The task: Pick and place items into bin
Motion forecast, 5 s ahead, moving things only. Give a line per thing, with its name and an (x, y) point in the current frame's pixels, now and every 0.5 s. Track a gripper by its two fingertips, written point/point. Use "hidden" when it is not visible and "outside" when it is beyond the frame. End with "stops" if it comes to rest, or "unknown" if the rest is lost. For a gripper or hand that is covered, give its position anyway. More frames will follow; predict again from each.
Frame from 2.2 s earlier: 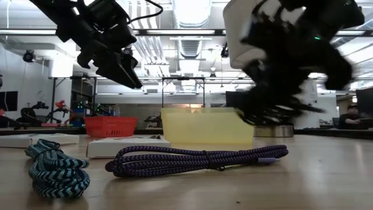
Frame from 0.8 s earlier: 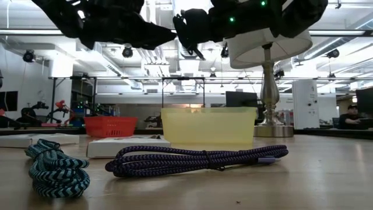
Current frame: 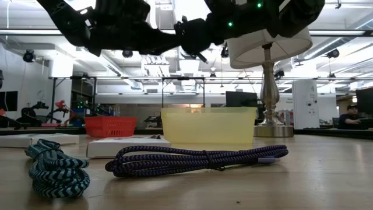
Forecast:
black coiled cable: (189, 40) (195, 67) (200, 95) (199, 124) (198, 131) stops
red coiled cable: hidden hidden hidden hidden hidden hidden hidden hidden hidden (366, 138) (276, 86)
robot's left gripper: (180, 42)/(176, 41) (168, 55)/(164, 53) (162, 57)/(158, 55) (161, 59)/(156, 58) (160, 60)/(156, 59) stops
robot's right gripper: (186, 38)/(186, 38) (199, 70)/(199, 70) (196, 85)/(200, 82) (203, 89)/(209, 85) (210, 87)/(213, 88) (303, 89)/(292, 96) outside outside outside outside (258, 87)/(258, 86)

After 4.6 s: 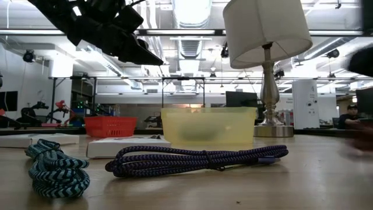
red coiled cable: (366, 138) (254, 73) (219, 83) (206, 113) (205, 131) stops
purple braided cable: (197, 161) (197, 161) (197, 161) (197, 161) (197, 161) (197, 161) (197, 161) (195, 161) (196, 131) (201, 83) (202, 88)
robot's right gripper: outside (241, 71)/(241, 71) (207, 78)/(207, 78) (196, 89)/(198, 86) (189, 75)/(185, 78) (224, 74)/(201, 82) (230, 135)/(206, 136) (252, 180)/(224, 173) (260, 163)/(258, 163) (204, 67)/(204, 67) (208, 88)/(208, 87)

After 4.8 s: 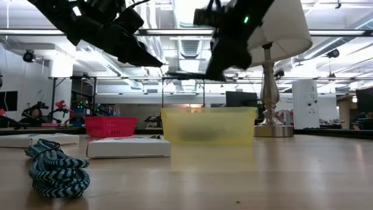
purple braided cable: (202, 77) (203, 104) (204, 130) stops
teal braided cable: (57, 169) (57, 169) (57, 169) (57, 169) (57, 169) (57, 169) (57, 169) (88, 138) (126, 100) (165, 61) (181, 78)
robot's left gripper: (160, 64)/(157, 63) (160, 64)/(157, 63) (156, 71)/(153, 69) (158, 49)/(150, 42) (156, 19)/(143, 14) (137, 57)/(119, 51) (93, 116)/(64, 111) (73, 150)/(36, 147) (30, 150)/(24, 149) (132, 73)/(130, 73) (180, 73)/(180, 74)
robot's right gripper: (206, 78)/(206, 78) (207, 93)/(209, 89) (190, 28)/(191, 30) outside outside (240, 17)/(240, 16) (239, 30)/(239, 29) (241, 39)/(241, 37) stops

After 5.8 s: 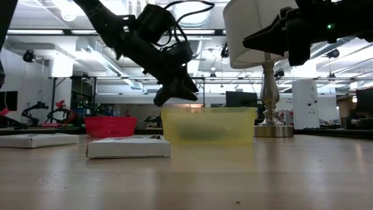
flat white box: (35, 141) (35, 141) (35, 141) (35, 141) (35, 141) (37, 141) (42, 141) (44, 141) (45, 141) (47, 141) (37, 119)
robot's left gripper: (193, 90)/(192, 96) (151, 94)/(145, 100) (100, 107)/(89, 108) (79, 122)/(66, 123) (74, 125)/(60, 125) (71, 127)/(57, 128) (78, 131)/(65, 133) (83, 130)/(70, 132) (82, 137)/(70, 139) (74, 139)/(74, 139) (80, 127)/(80, 127)

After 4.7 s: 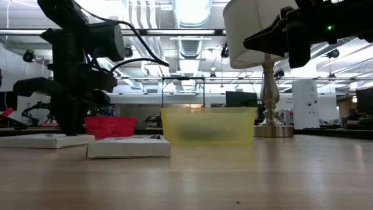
flat white box: (47, 141) (30, 105) (14, 70) hidden hidden hidden hidden hidden hidden hidden hidden
robot's left gripper: (76, 136)/(75, 136) (74, 120)/(74, 120) (51, 71)/(51, 71) outside outside outside outside outside (91, 74)/(77, 77) (145, 68)/(133, 72) (133, 130)/(113, 136)

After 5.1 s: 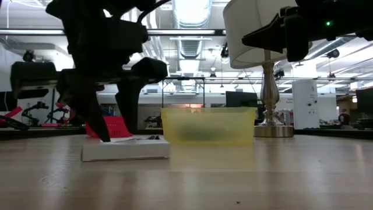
flat white box: (126, 149) (117, 149) (117, 149) (117, 149) (107, 150) (102, 150) (118, 150) (131, 134) (101, 89) (47, 30) (6, 16)
robot's left gripper: (131, 133)/(109, 139) (147, 104)/(128, 111) (160, 110)/(141, 117) (164, 131)/(143, 139) (154, 144)/(135, 147) (140, 166)/(130, 168) (156, 161)/(155, 161) (162, 125)/(162, 125) (135, 105)/(135, 105) (84, 44)/(84, 44) (13, 21)/(13, 20)

